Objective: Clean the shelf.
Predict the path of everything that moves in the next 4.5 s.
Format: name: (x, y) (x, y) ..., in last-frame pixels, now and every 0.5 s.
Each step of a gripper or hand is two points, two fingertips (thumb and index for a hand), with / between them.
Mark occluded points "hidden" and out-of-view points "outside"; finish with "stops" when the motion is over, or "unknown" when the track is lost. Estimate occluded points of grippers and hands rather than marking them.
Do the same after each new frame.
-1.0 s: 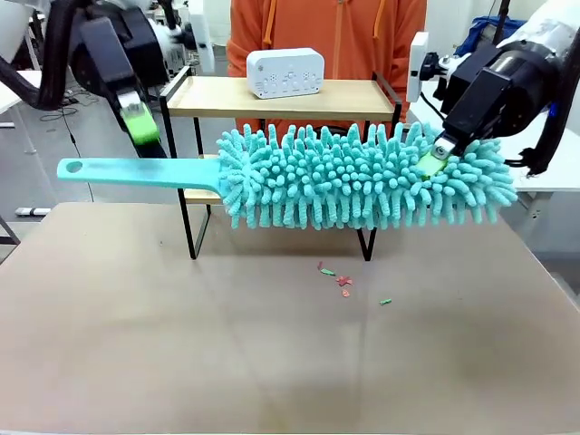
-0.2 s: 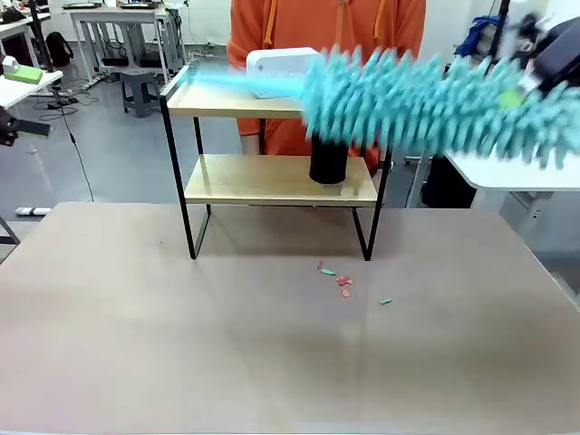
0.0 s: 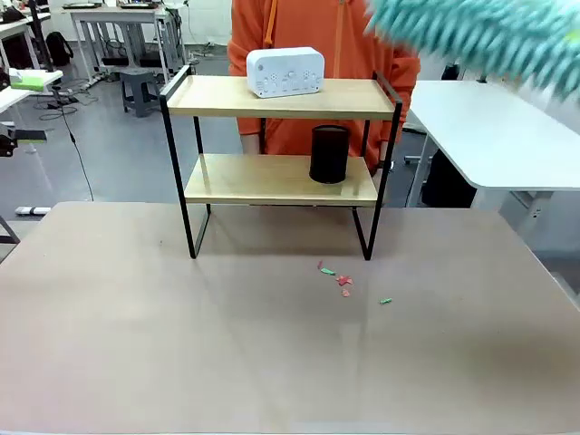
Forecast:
turquoise microfiber duster: (494, 34) (549, 92) (536, 169) (538, 164) (538, 161) (529, 158) (487, 86) (377, 40) (333, 38) (320, 42)
hand on the left: (261, 179)/(254, 195) (261, 179)/(254, 195) (260, 179)/(253, 194) (259, 178)/(252, 193) (259, 177)/(252, 192) (261, 177)/(254, 192) (272, 177)/(266, 192) (267, 178)/(261, 194) (252, 175)/(246, 190) (241, 172)/(236, 188)
hand on the right: outside outside (385, 195)/(381, 203) (462, 146)/(452, 156) (491, 125)/(479, 136) (486, 124)/(474, 135) (445, 115)/(438, 125) (375, 94)/(367, 103) (344, 98)/(336, 107) (332, 105)/(324, 114)
robot's left gripper: (45, 91)/(48, 138) (54, 95)/(55, 141) (49, 94)/(51, 140) (49, 94)/(51, 140) (49, 94)/(51, 140) (49, 94)/(51, 140) (56, 96)/(62, 146) (113, 141)/(126, 197) (101, 131)/(116, 188) (101, 131)/(116, 188)
robot's right gripper: (551, 54)/(561, 39) outside (552, 185)/(553, 176) (563, 177)/(565, 168) (561, 177)/(563, 168) (563, 195)/(574, 149) (547, 185)/(562, 132) (466, 173)/(479, 115) (492, 177)/(506, 120) (491, 177)/(504, 120)

